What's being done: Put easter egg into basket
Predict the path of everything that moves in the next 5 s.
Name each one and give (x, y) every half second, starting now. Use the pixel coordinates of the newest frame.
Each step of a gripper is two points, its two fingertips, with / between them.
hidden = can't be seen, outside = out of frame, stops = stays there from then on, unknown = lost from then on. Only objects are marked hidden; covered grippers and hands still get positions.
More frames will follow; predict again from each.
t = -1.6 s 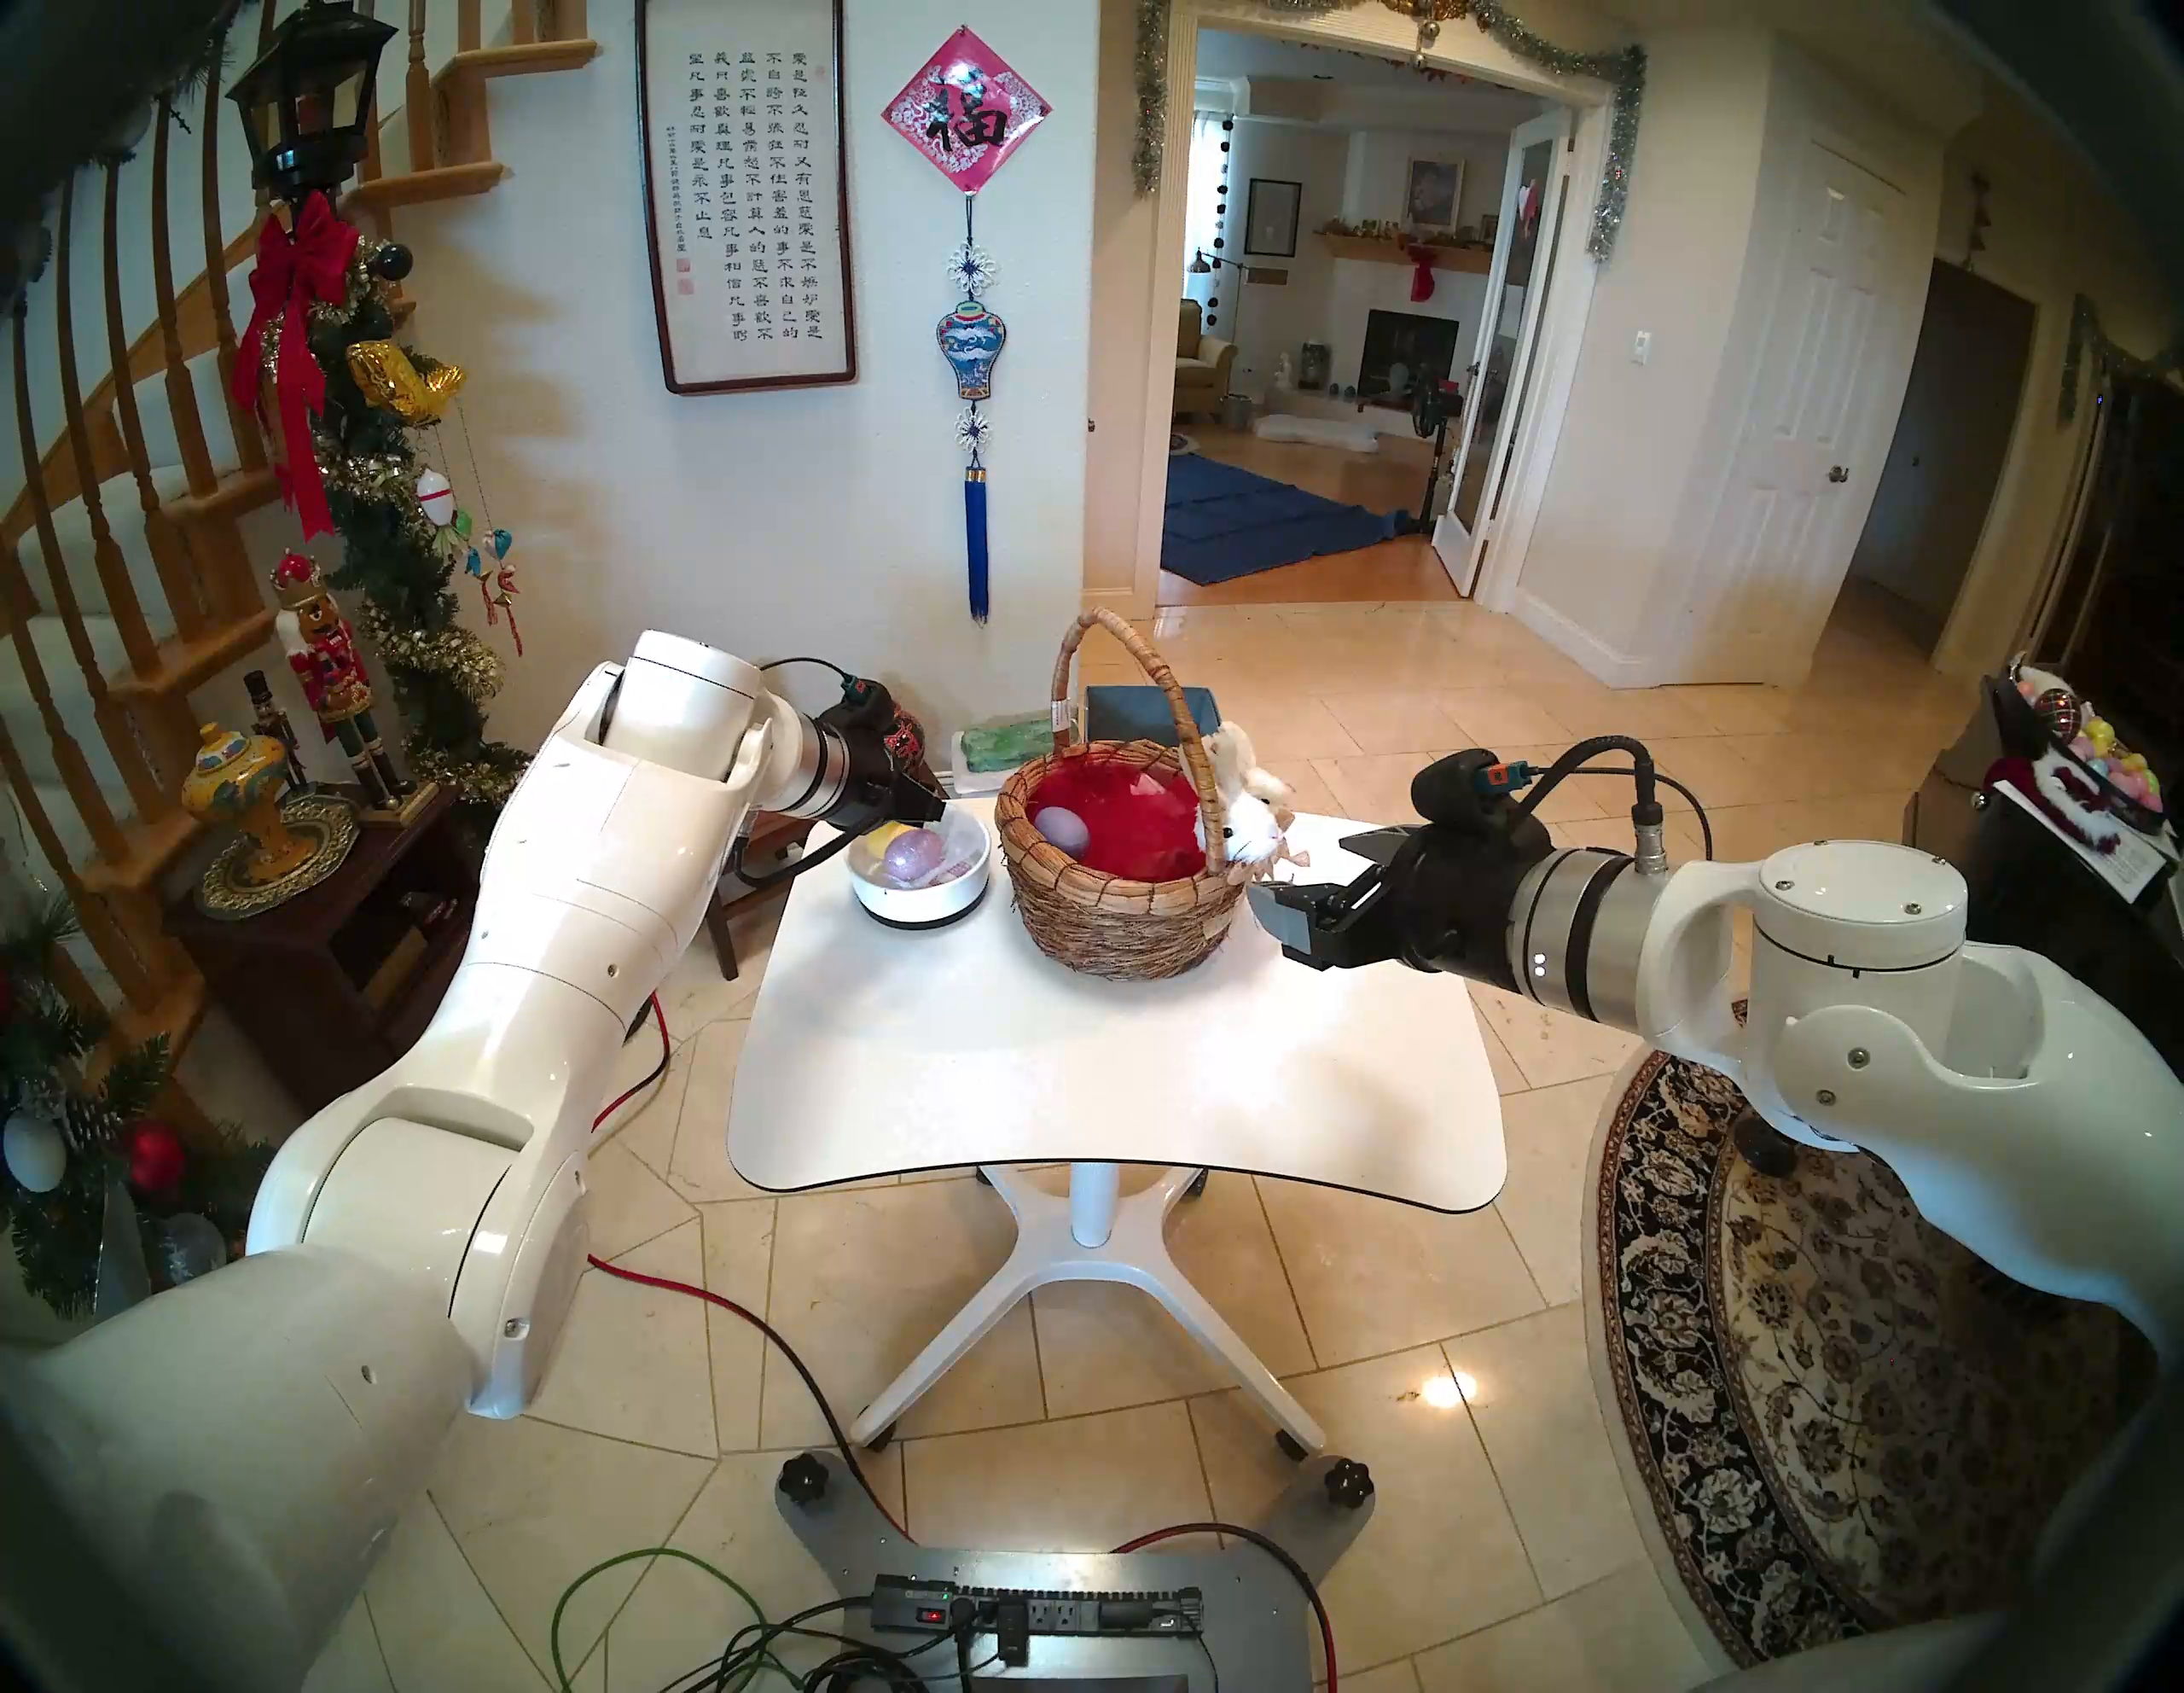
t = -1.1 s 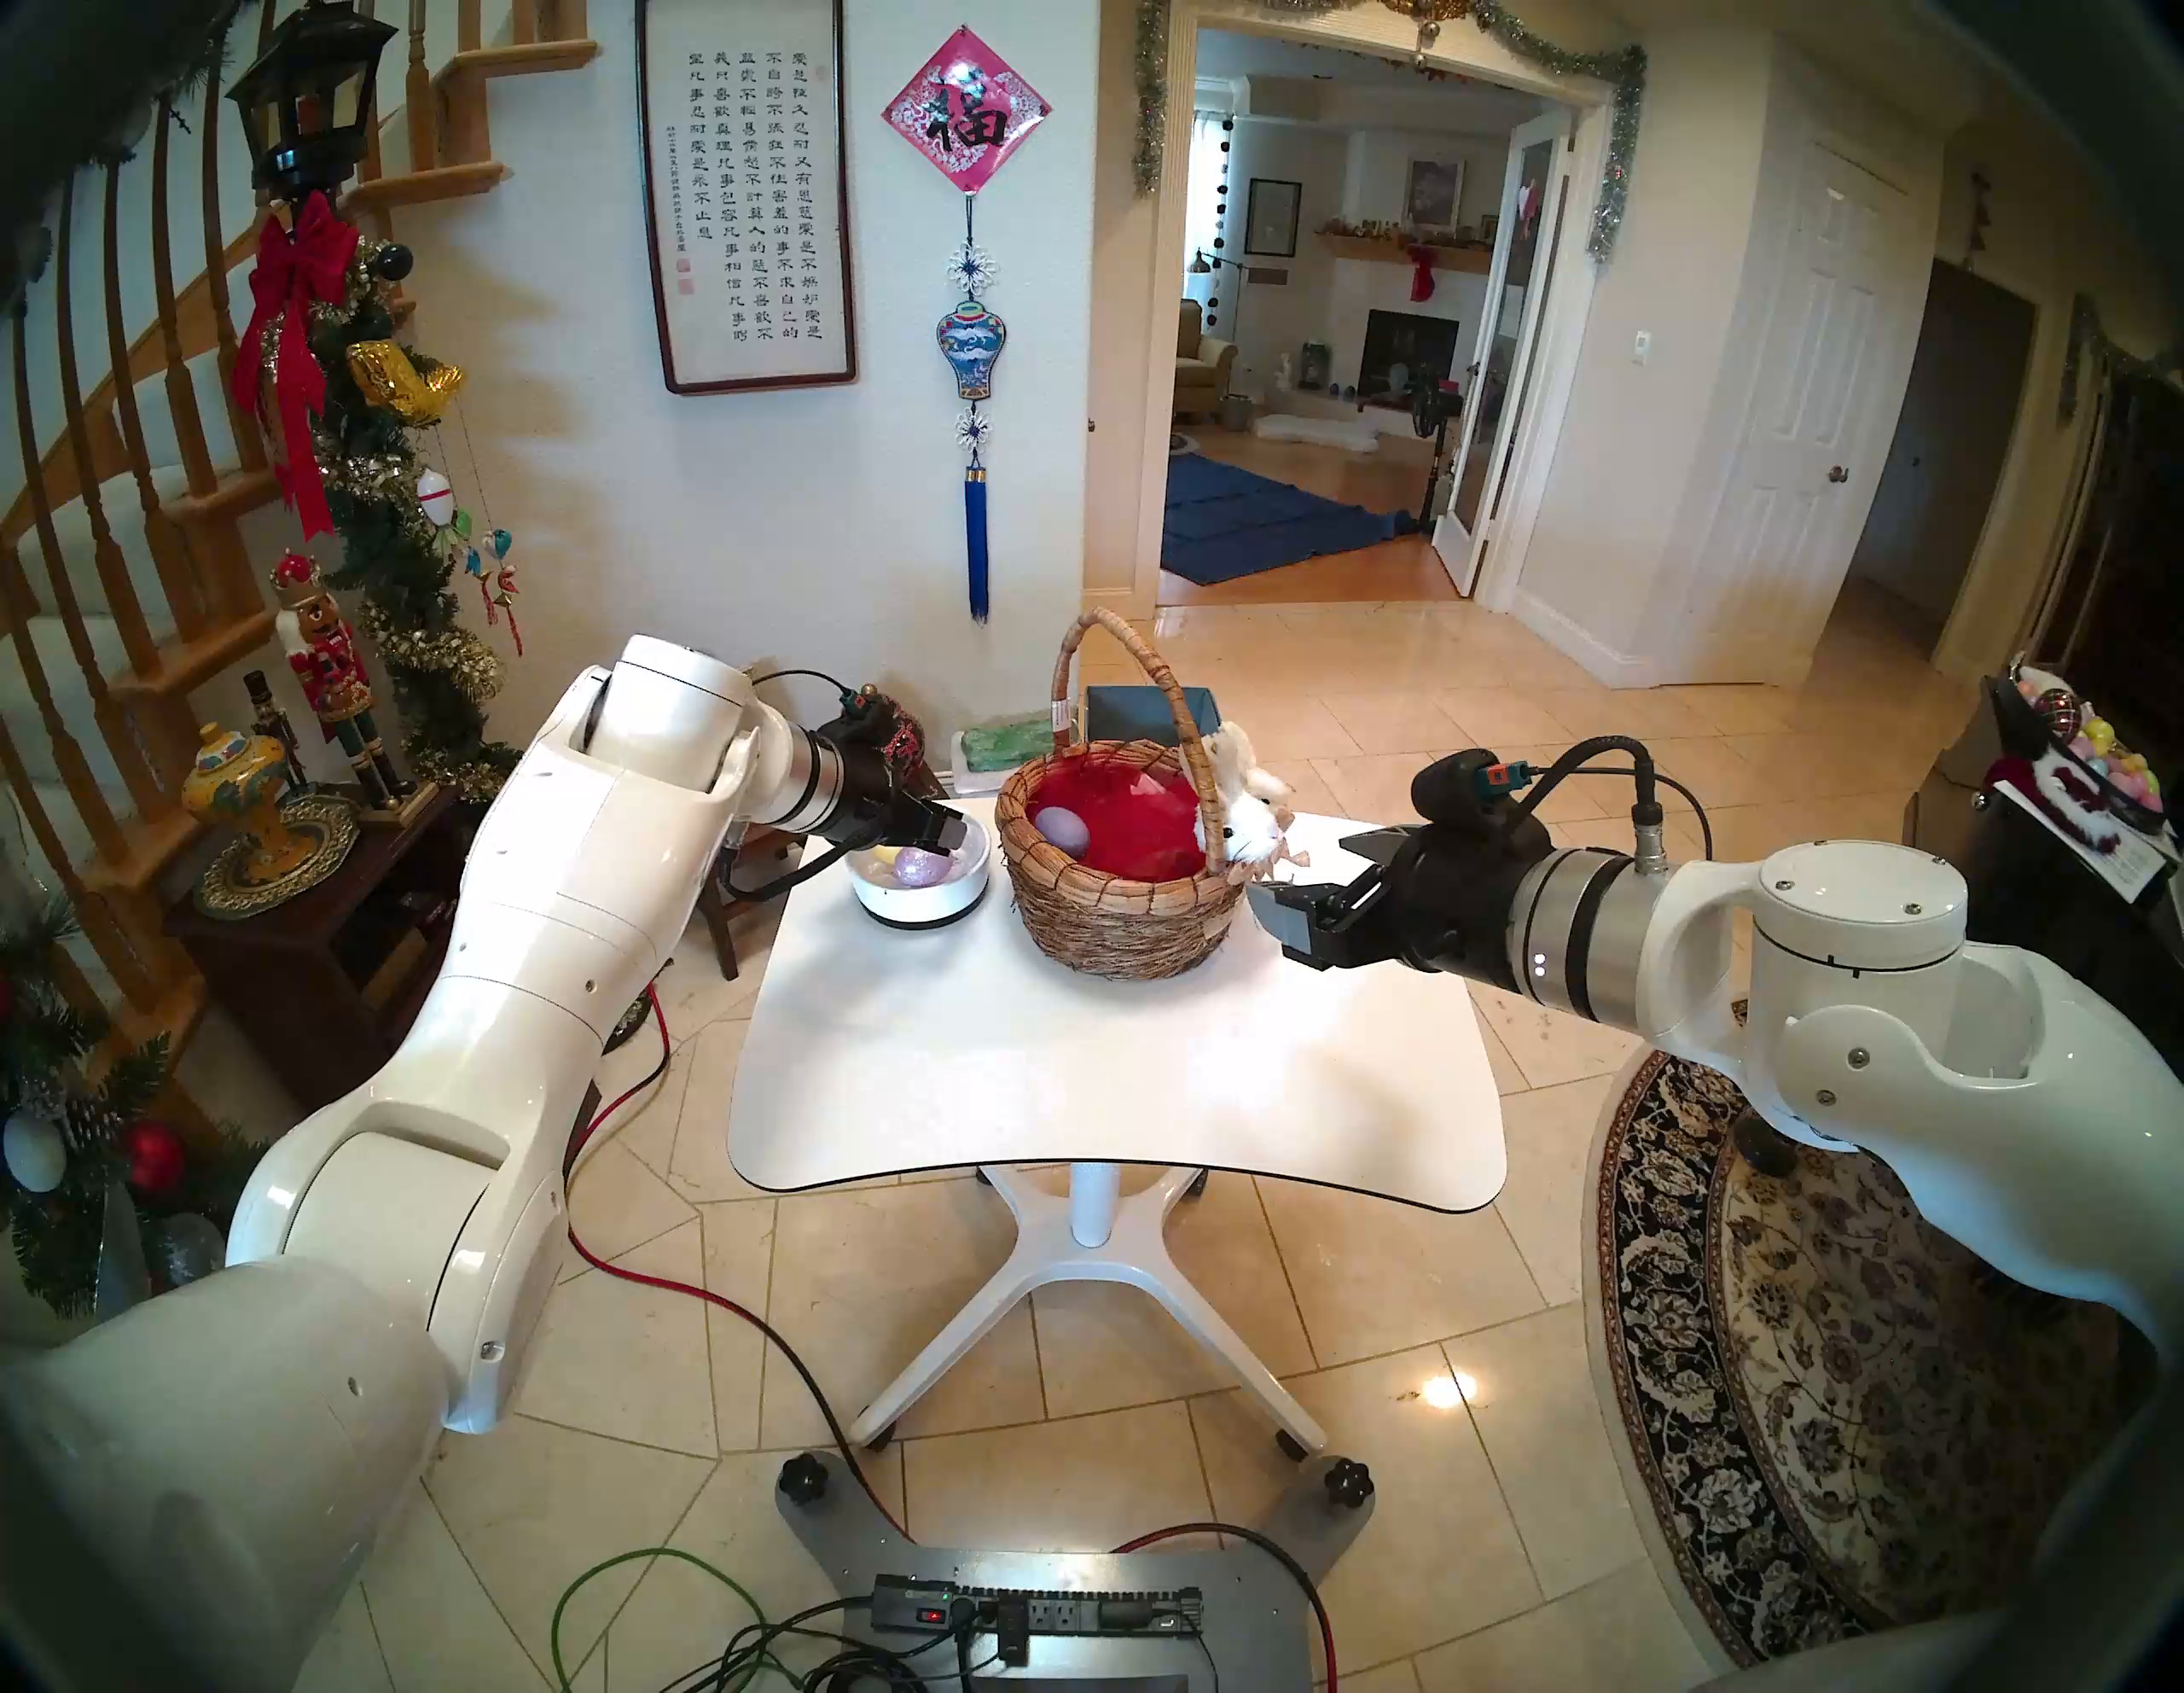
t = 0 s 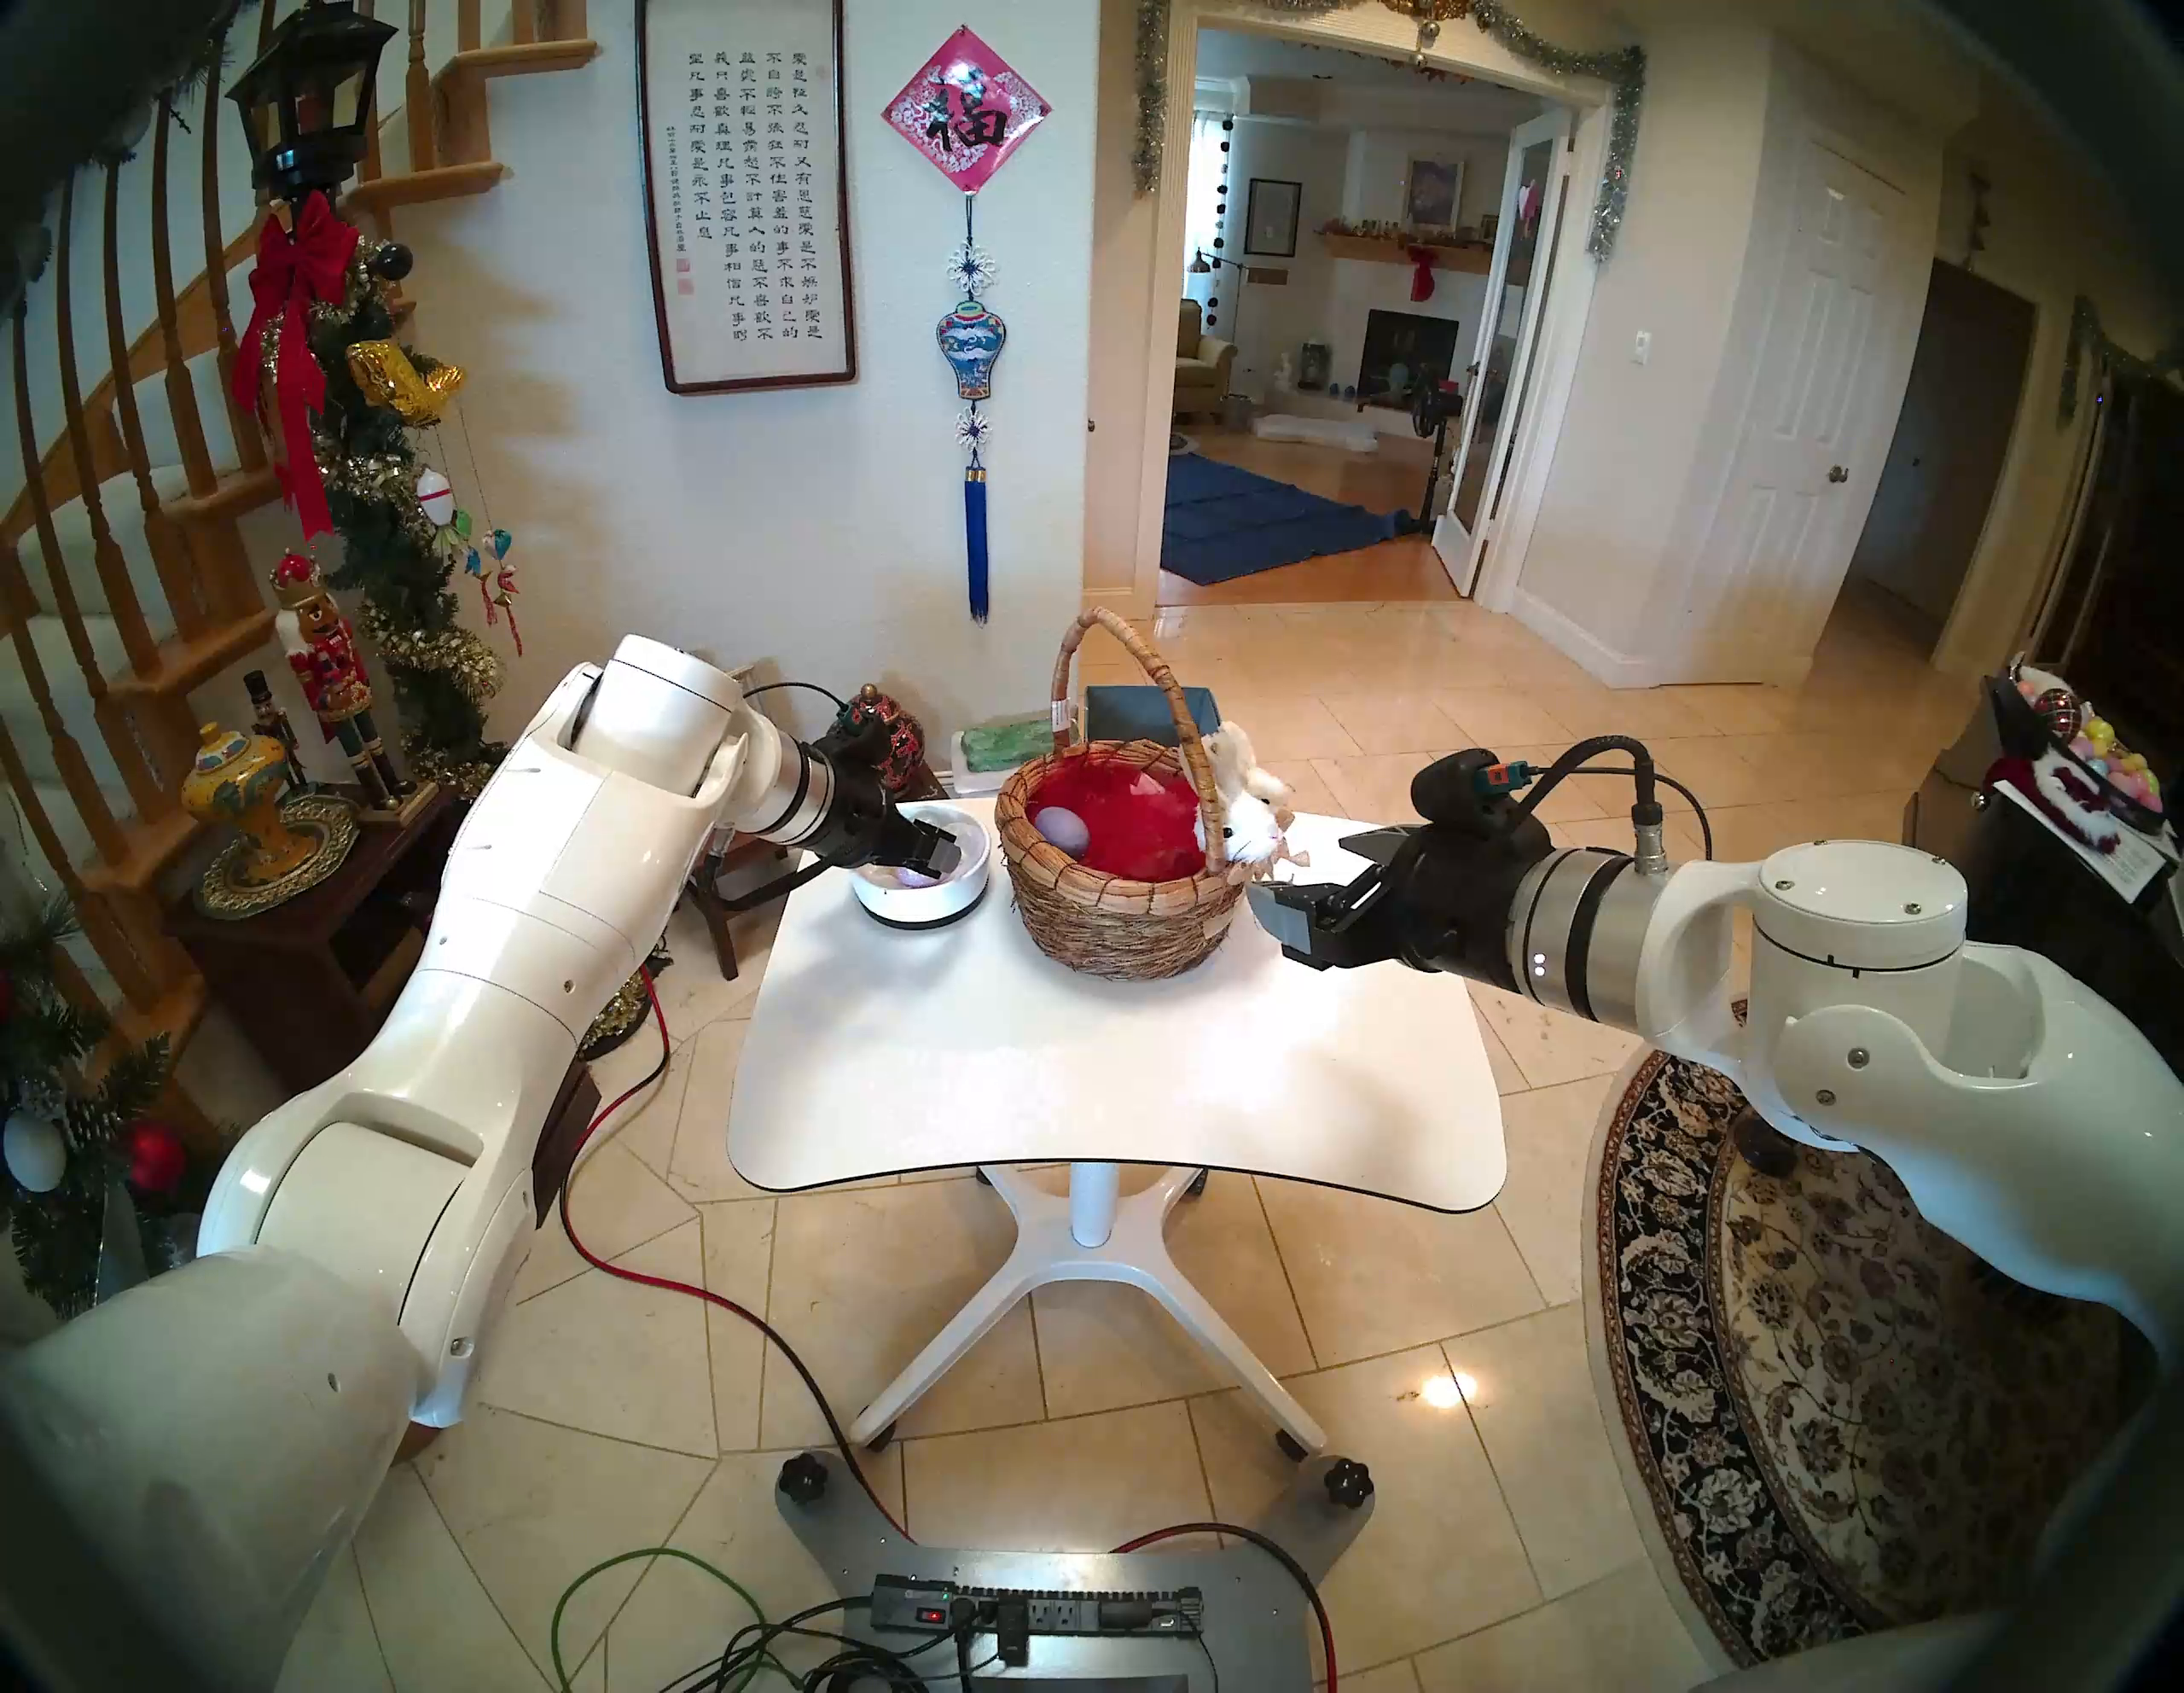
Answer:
pink easter egg: (928, 853) (930, 853) (932, 855) (932, 857) (930, 840) (930, 815) (957, 771) (1010, 743) (1069, 759) (1091, 773) (1082, 777)
robot's left gripper: (864, 821)/(930, 849) (863, 822)/(929, 850) (875, 835)/(938, 863) (879, 841)/(928, 864) (877, 819)/(908, 834) (876, 804)/(908, 817) (899, 749)/(931, 761) (957, 729)/(989, 743) (1019, 742)/(1050, 760) (1049, 760)/(1081, 781) (1035, 743)/(1101, 785)

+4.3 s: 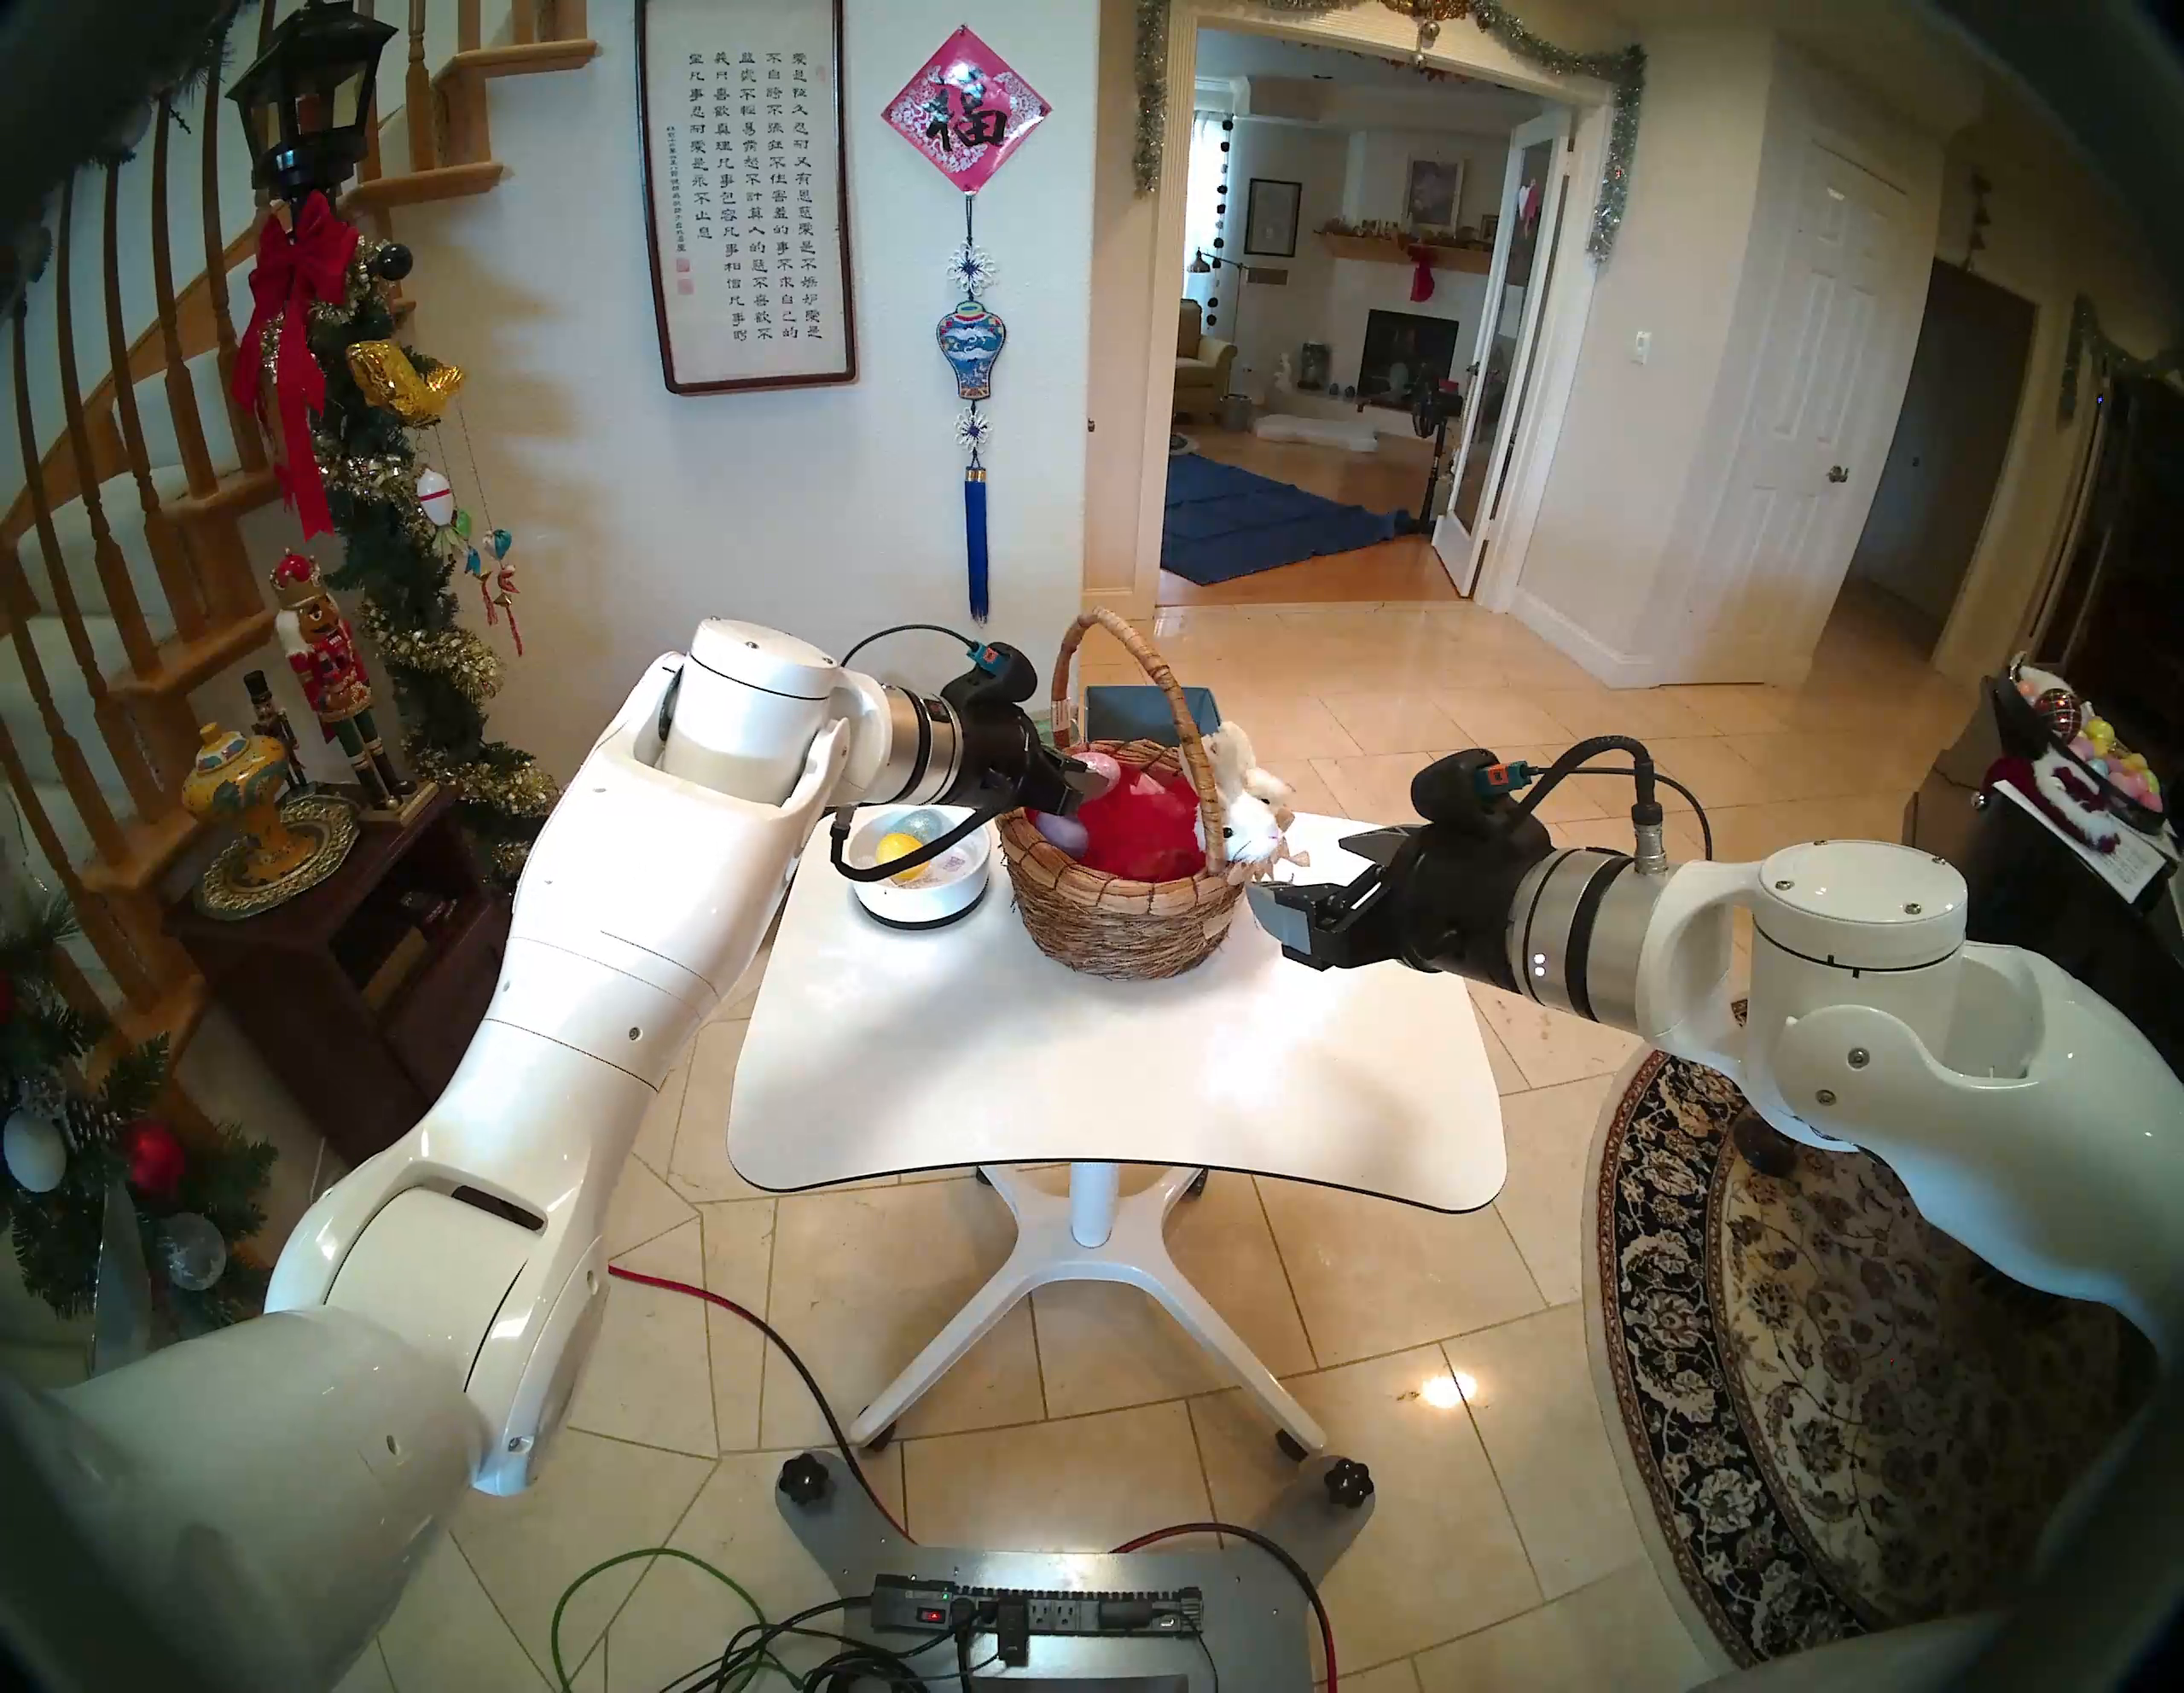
robot's left gripper: (1041, 756)/(1073, 775) (1043, 750)/(1093, 782) (1034, 741)/(1100, 783) (962, 754)/(1034, 788) (892, 767)/(967, 793) (867, 777)/(941, 807) (846, 782)/(911, 807) (832, 792)/(896, 819) (831, 813)/(894, 838) stops

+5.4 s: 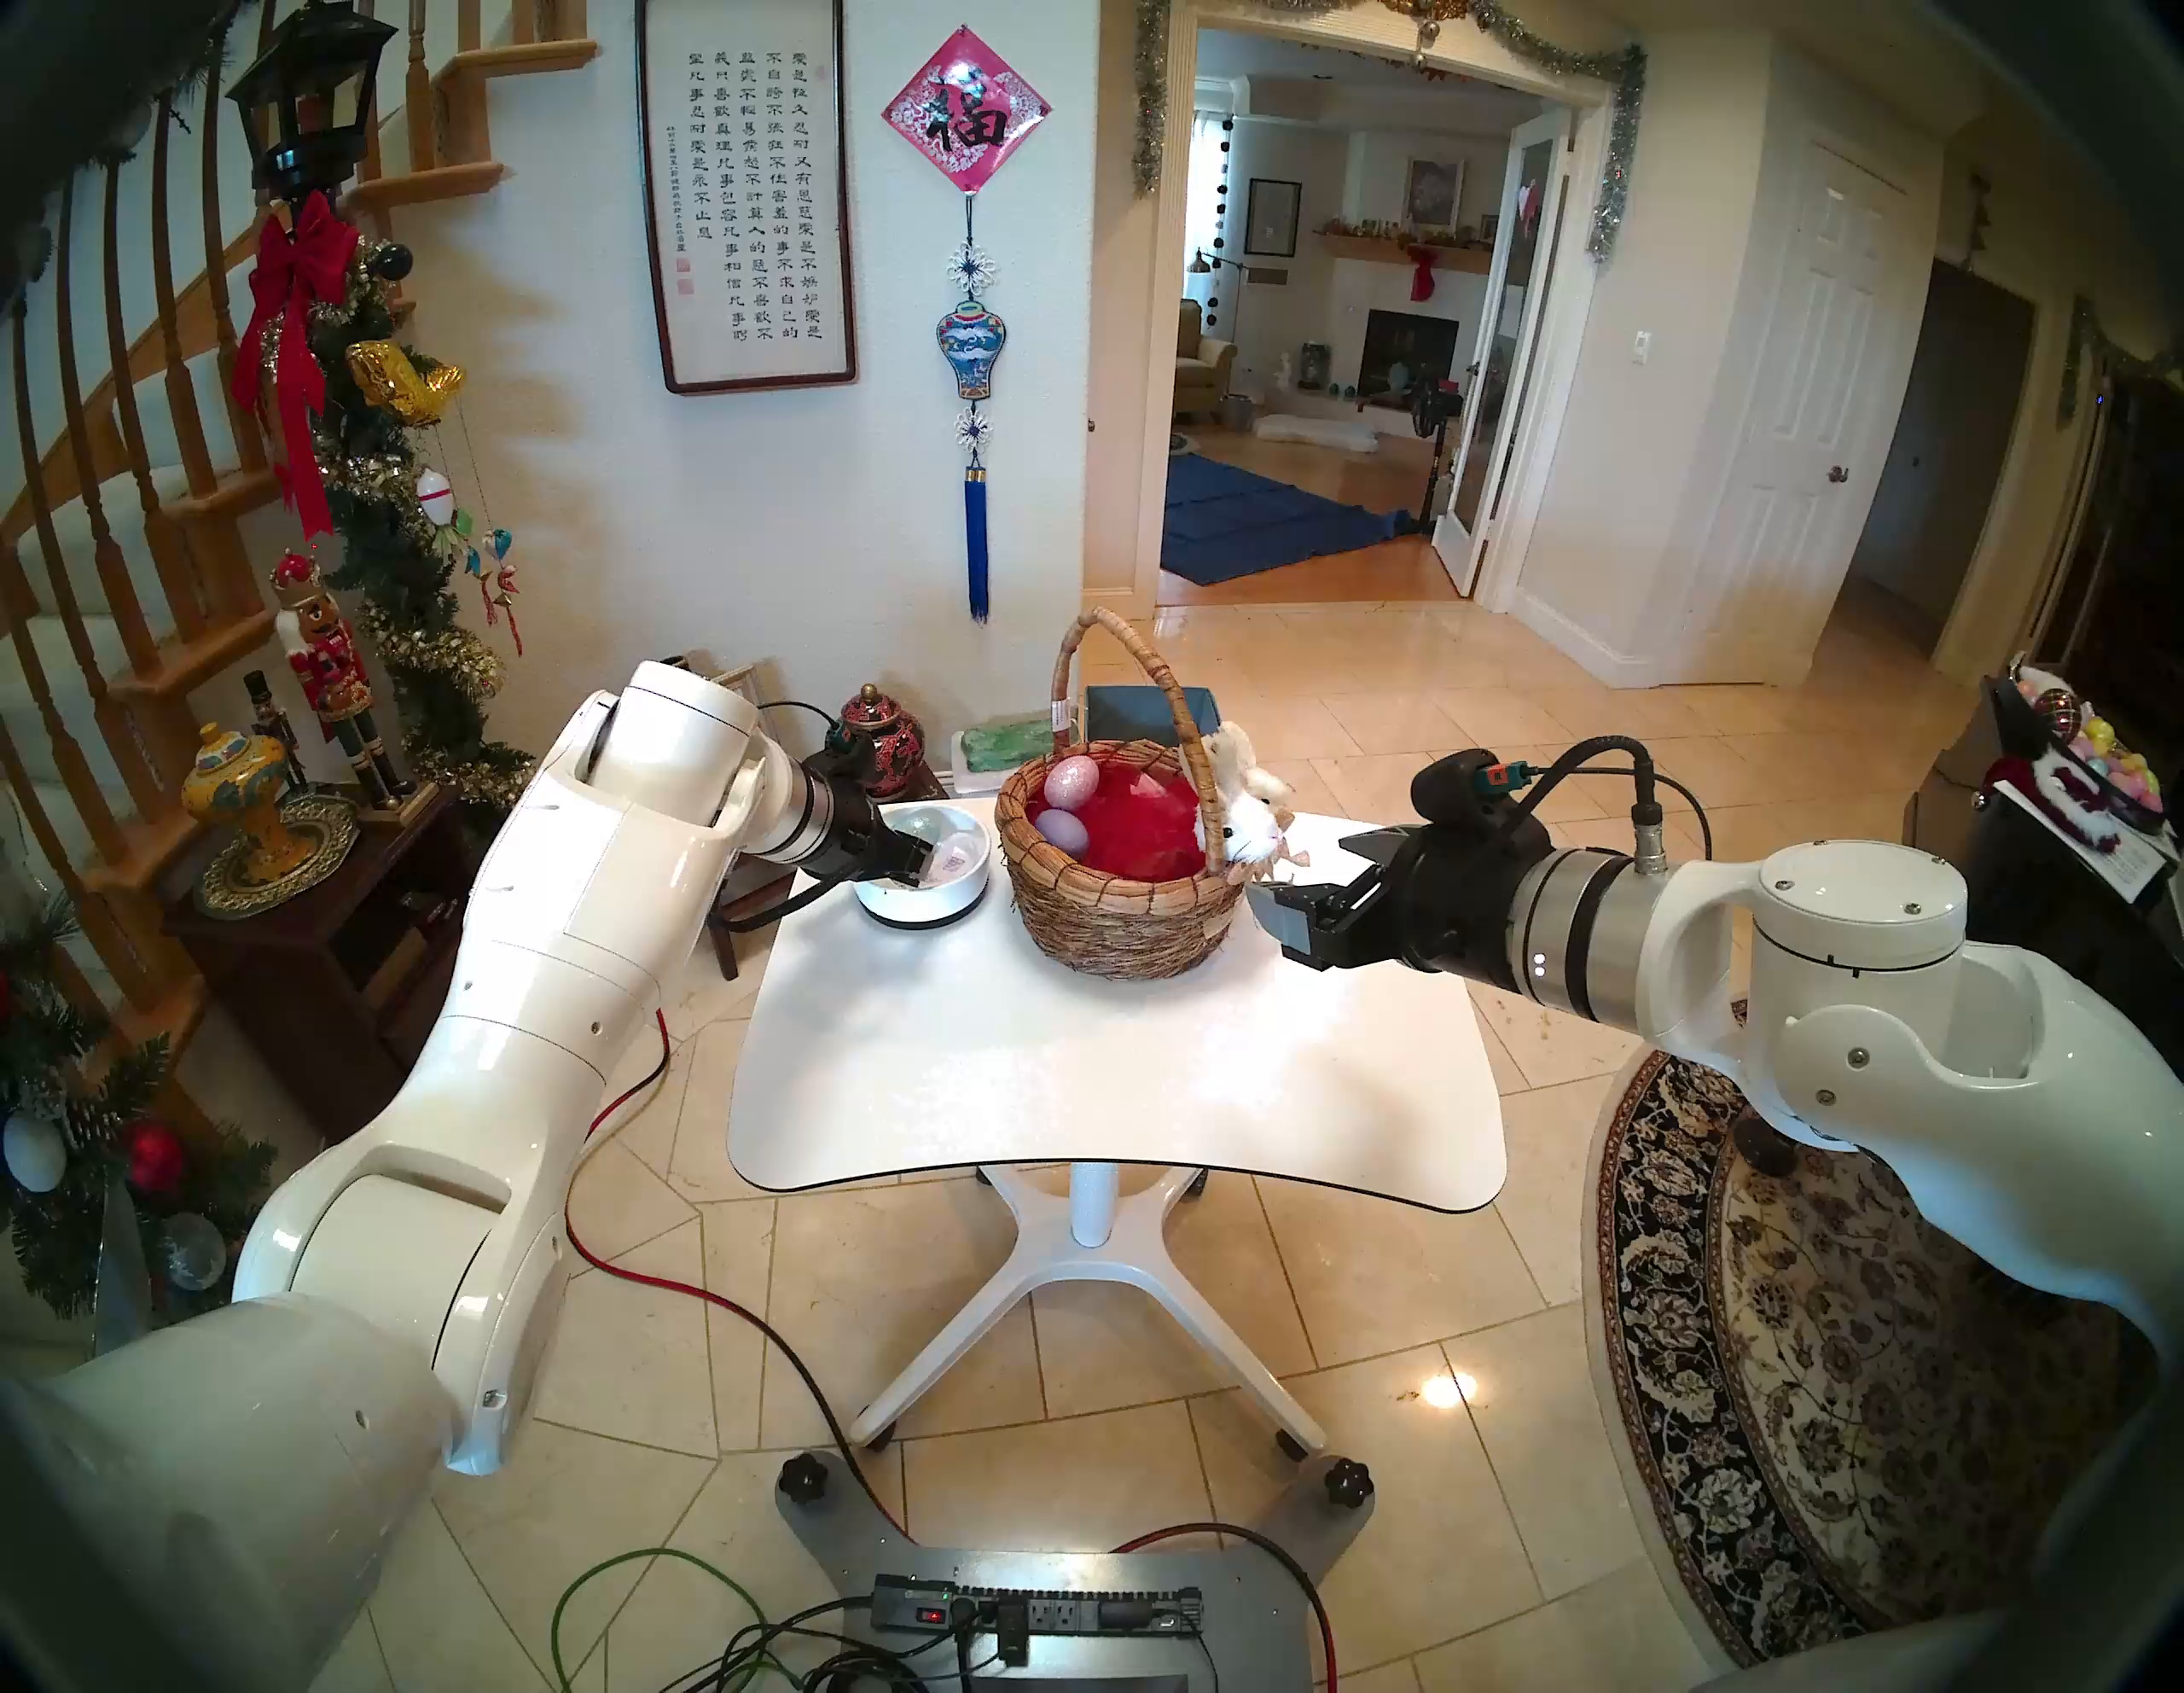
yellow easter egg: (901, 853) (901, 853) (903, 856) (904, 857) (907, 857) (912, 828) (929, 770) (981, 724) (1067, 724) (1120, 754) (1121, 808)
robot's left gripper: (843, 834)/(904, 857) (849, 835)/(910, 858) (848, 827)/(909, 850) (854, 823)/(903, 843) (858, 833)/(911, 855) (874, 813)/(903, 823) (875, 756)/(906, 764) (924, 698)/(956, 706) (1013, 704)/(1045, 716) (1074, 730)/(1105, 746) (1066, 794)/(1097, 812)

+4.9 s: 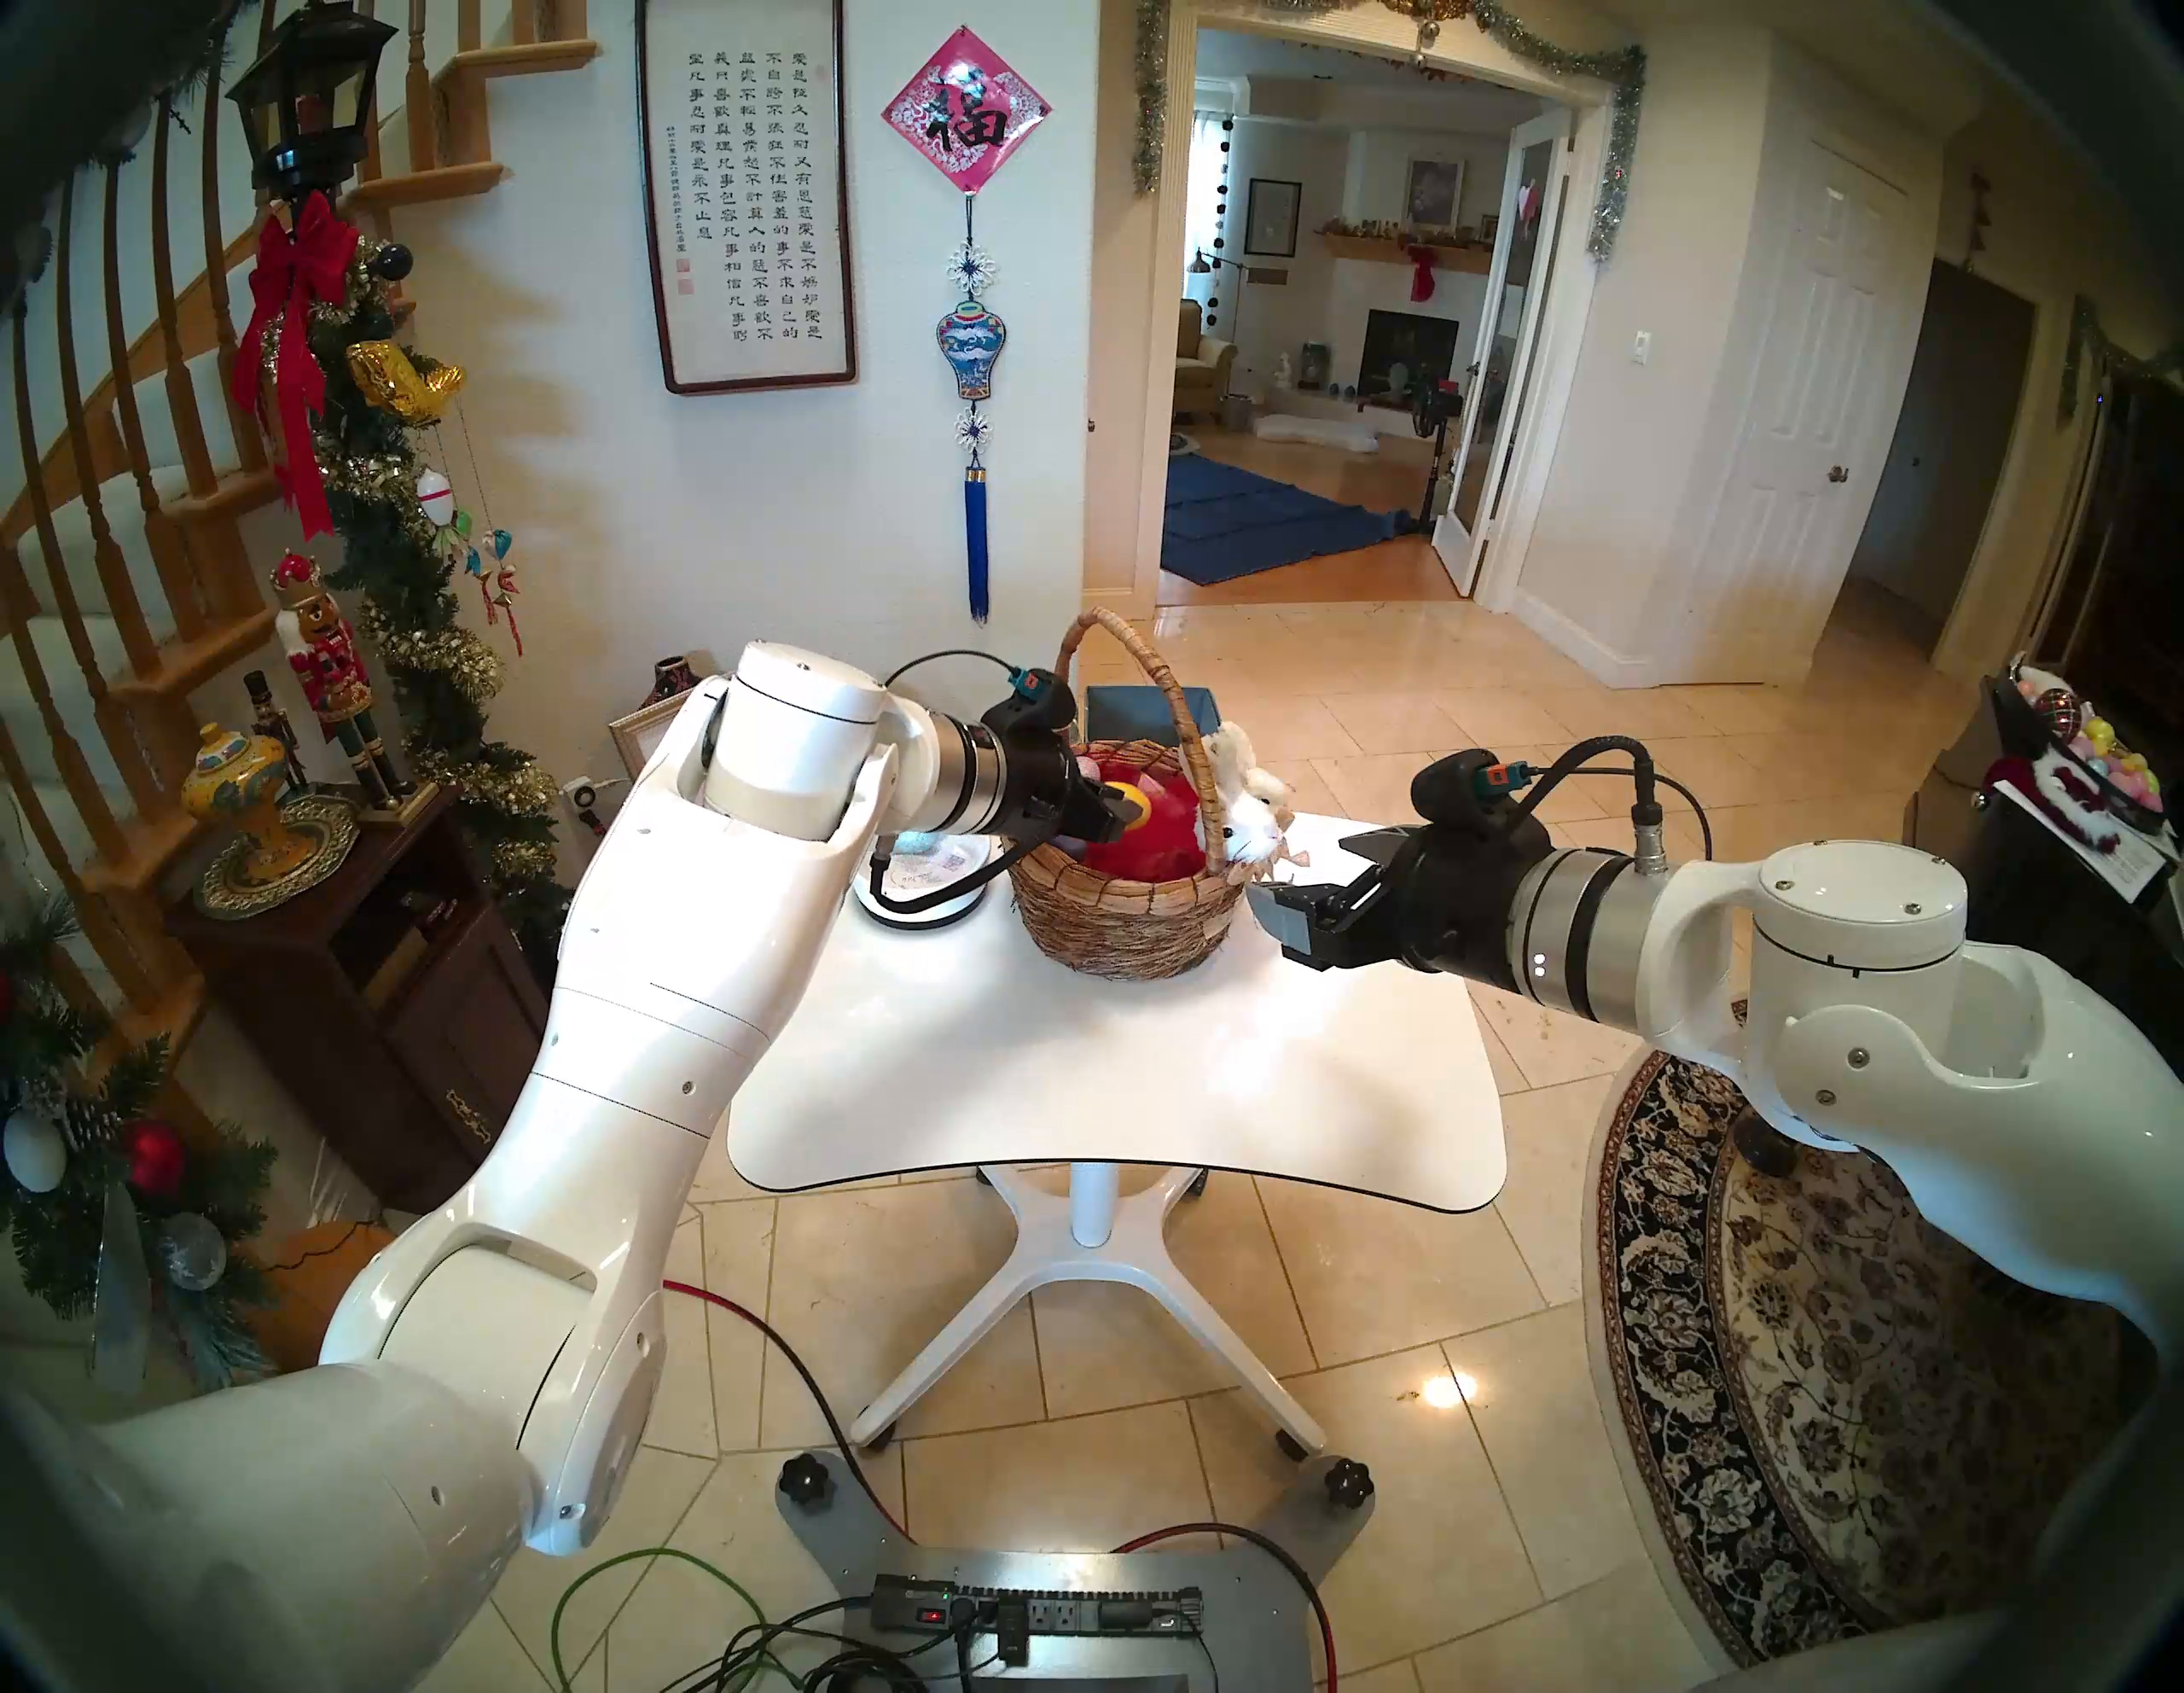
robot's left gripper: (1075, 784)/(1105, 802) (1057, 802)/(1090, 821) (1046, 782)/(1113, 818) (1006, 746)/(1078, 769) (921, 747)/(993, 767) (884, 788)/(952, 811) (866, 807)/(936, 835) stops

